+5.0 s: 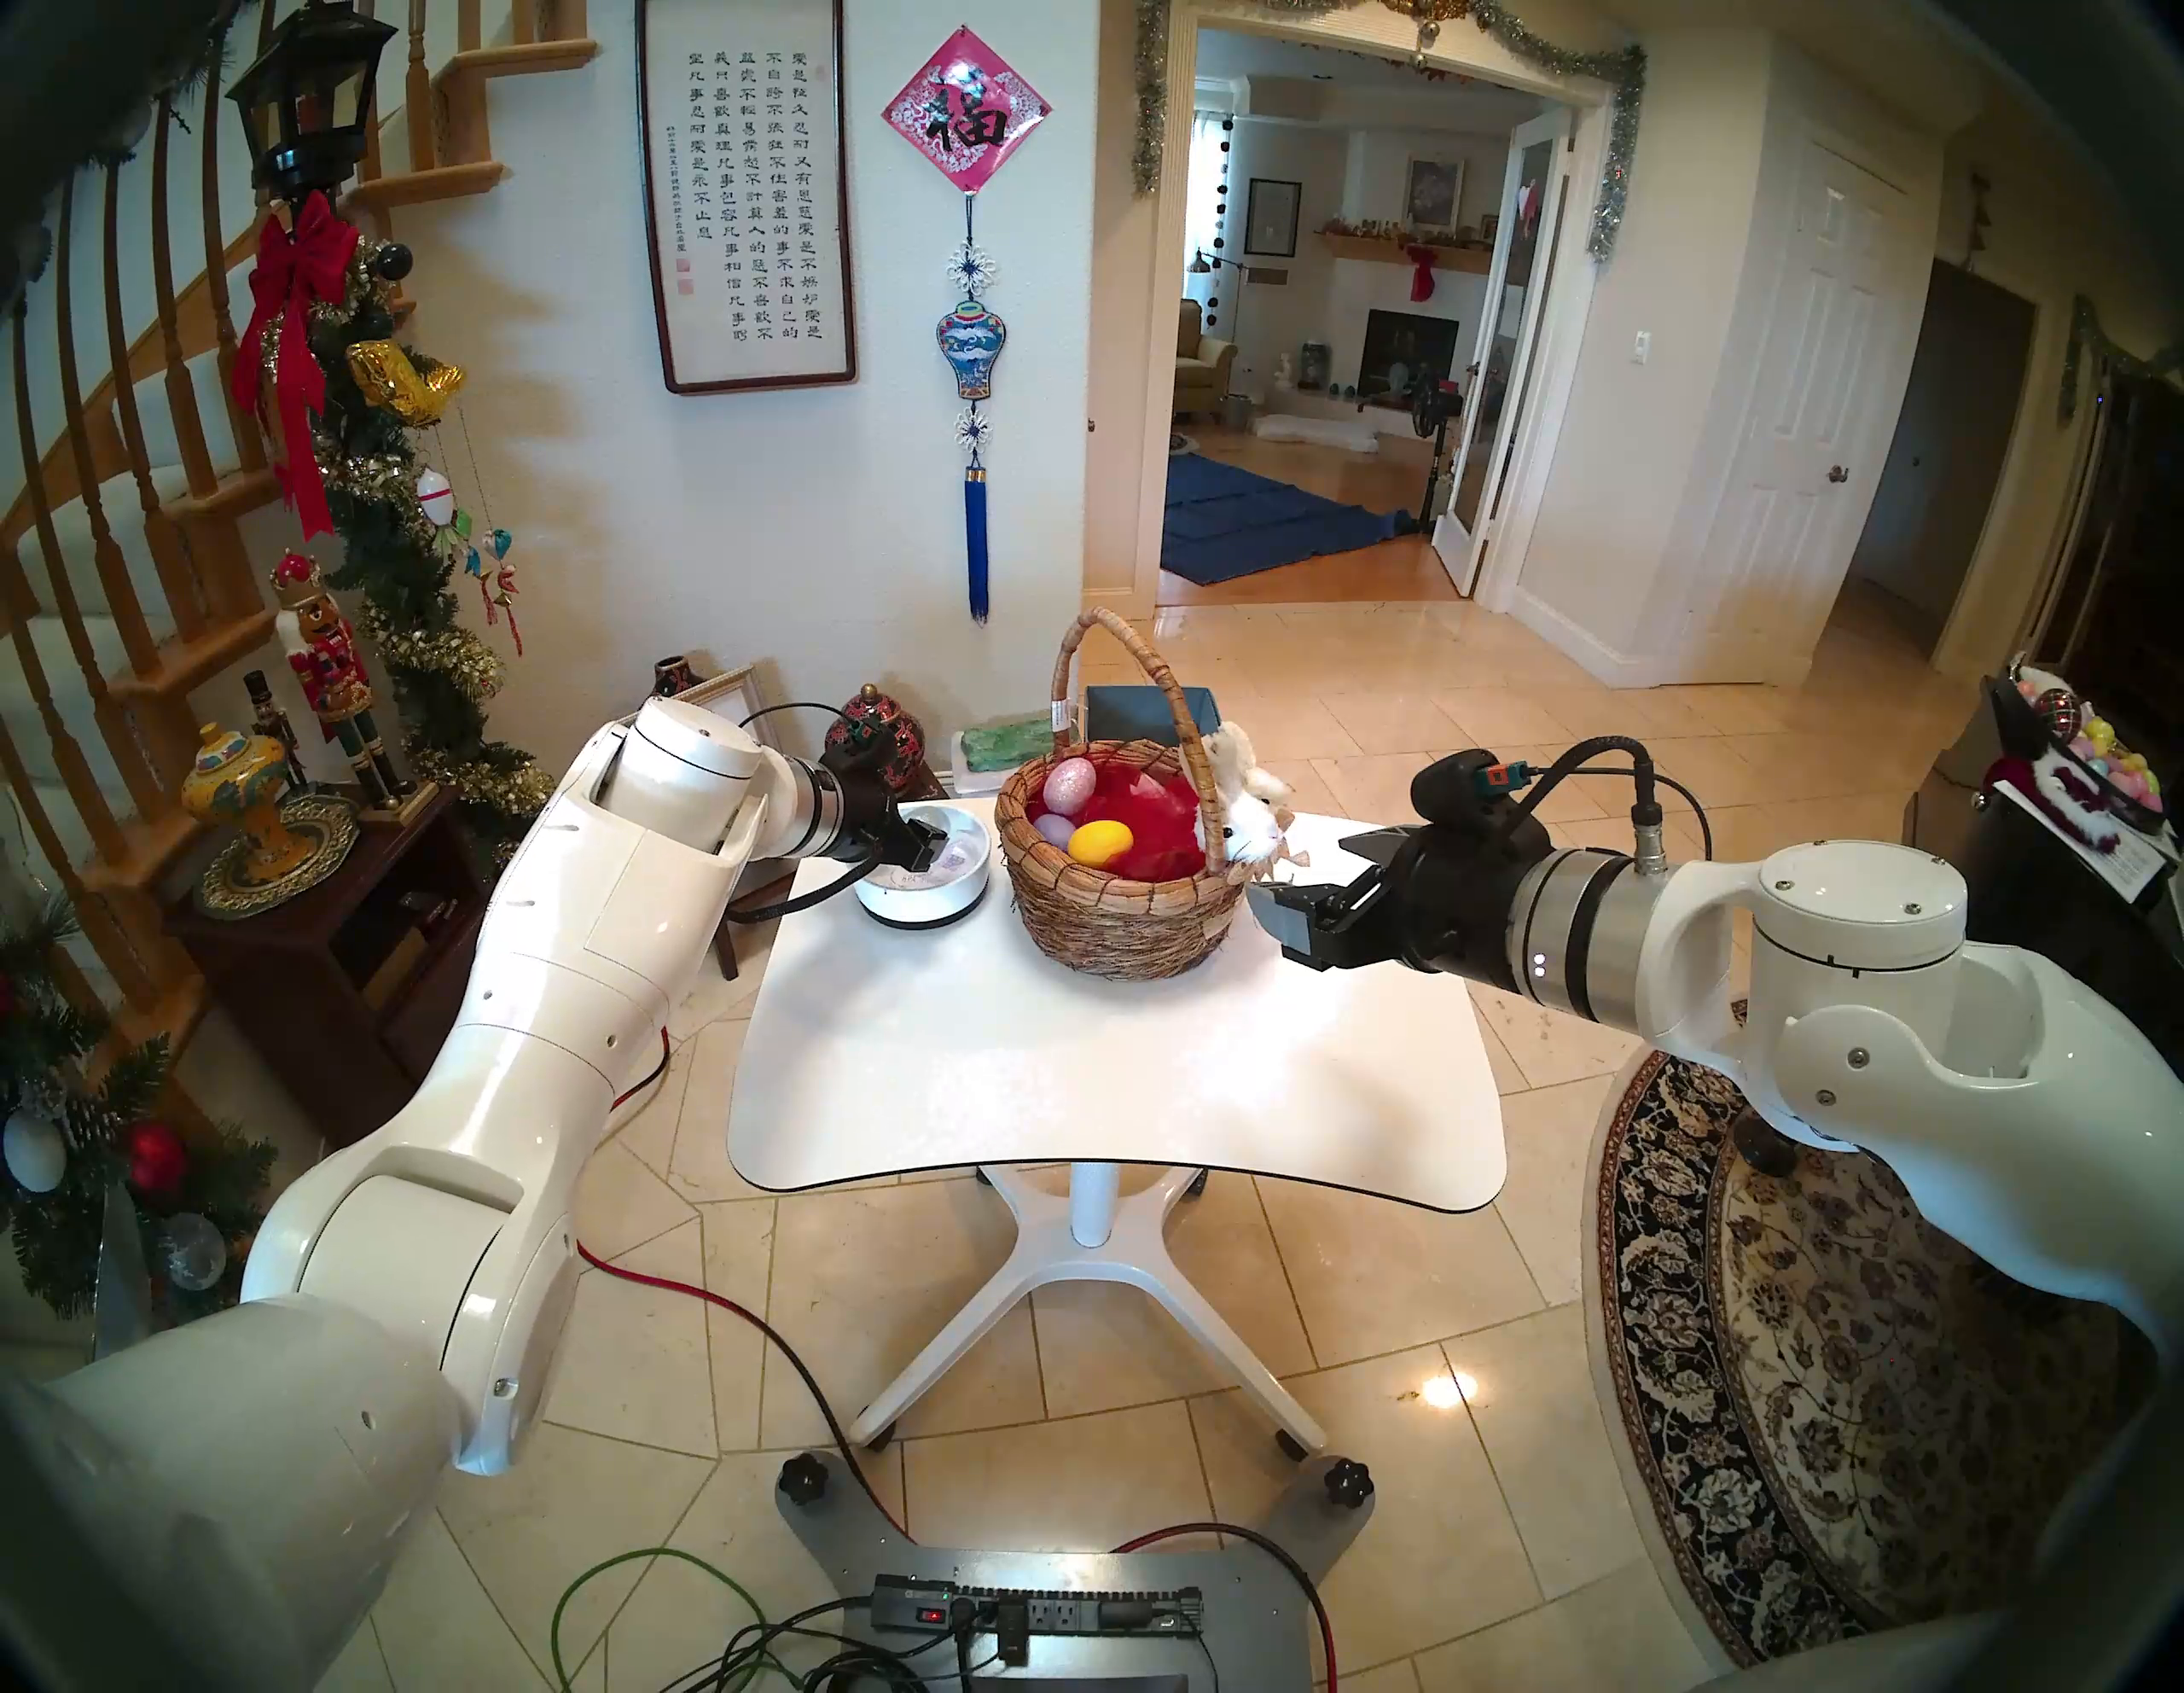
light blue easter egg: (918, 840) (920, 843) (921, 846) (924, 846) (925, 846) (922, 846) (917, 842) (917, 806) (927, 754) (979, 722) (1067, 734)
robot's left gripper: (868, 797)/(921, 833) (866, 808)/(917, 846) (862, 807)/(913, 845) (870, 801)/(920, 839) (876, 802)/(927, 841) (872, 808)/(919, 845) (880, 814)/(910, 839) (871, 793)/(901, 813) (864, 754)/(896, 768) (922, 716)/(953, 730) (1018, 728)/(1047, 749)

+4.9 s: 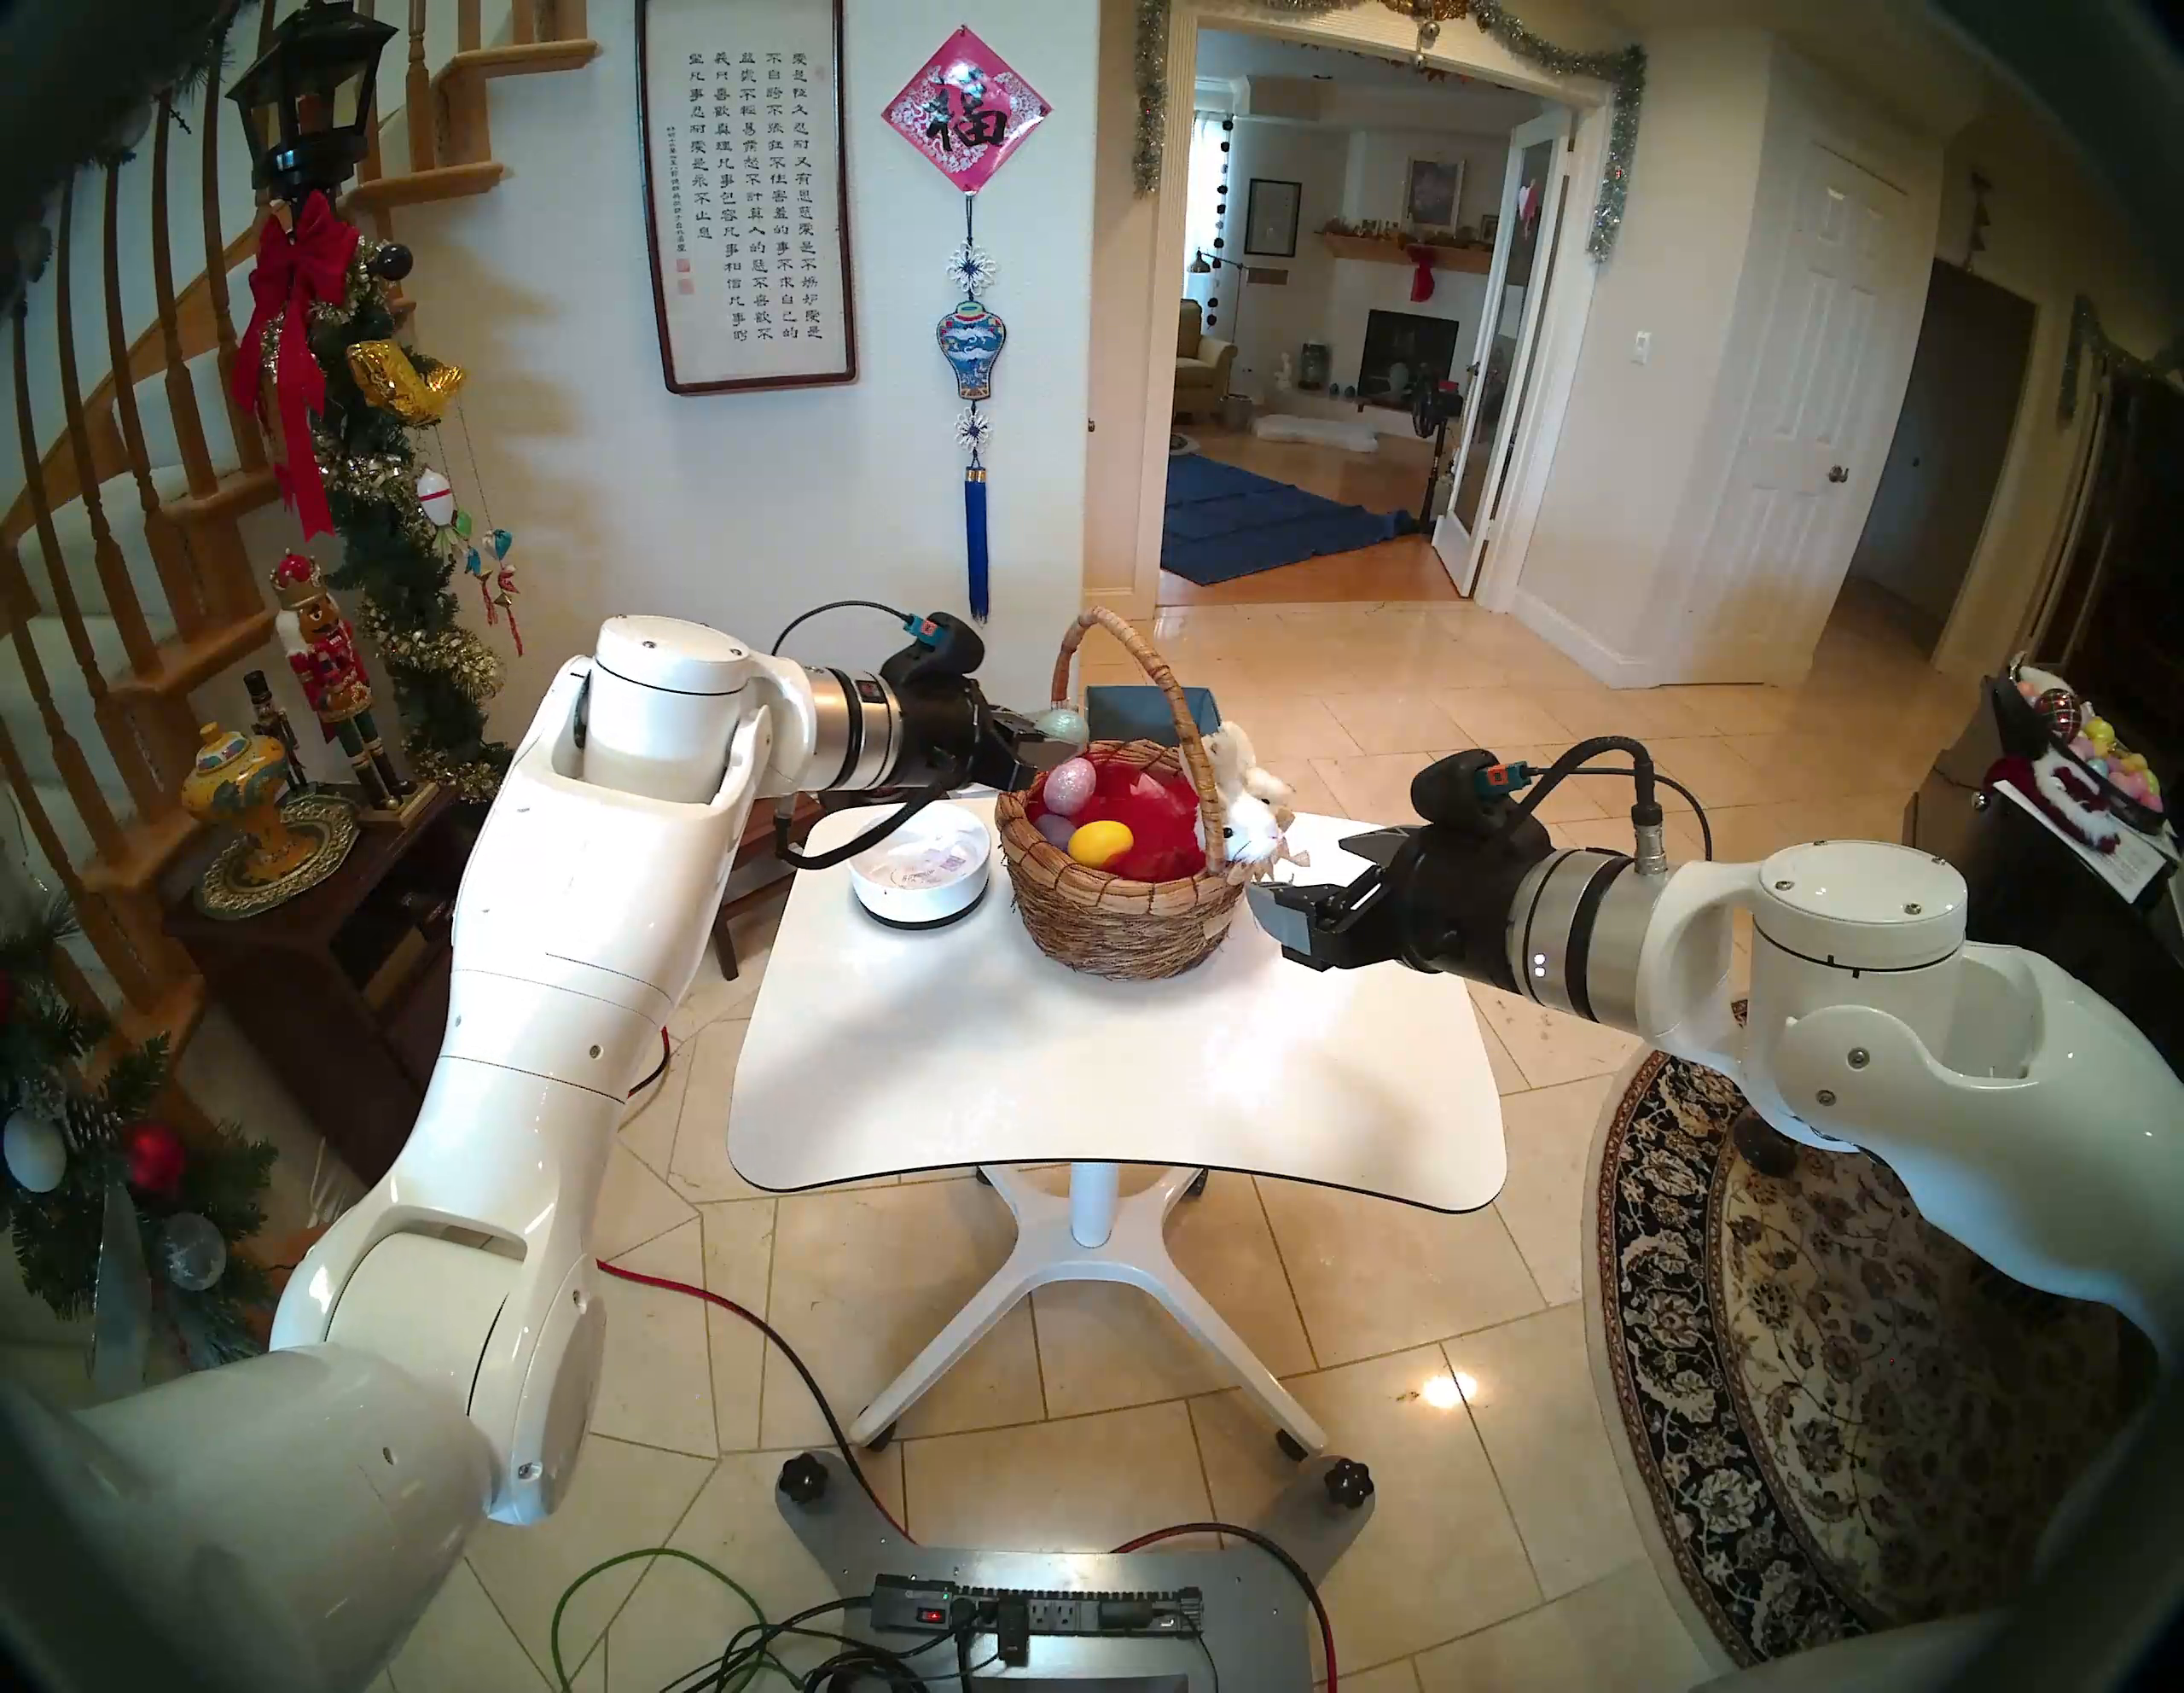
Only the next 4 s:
light blue easter egg: (1058, 727) (1106, 761) (1116, 795) stops
robot's left gripper: (1001, 723)/(1031, 743) (1052, 748)/(1081, 772) (1062, 783)/(1091, 807) (1061, 755)/(1115, 798) (1021, 724)/(1077, 761) (948, 735)/(1006, 775) (884, 769)/(946, 817) (861, 817)/(934, 870) (867, 841)/(937, 891)

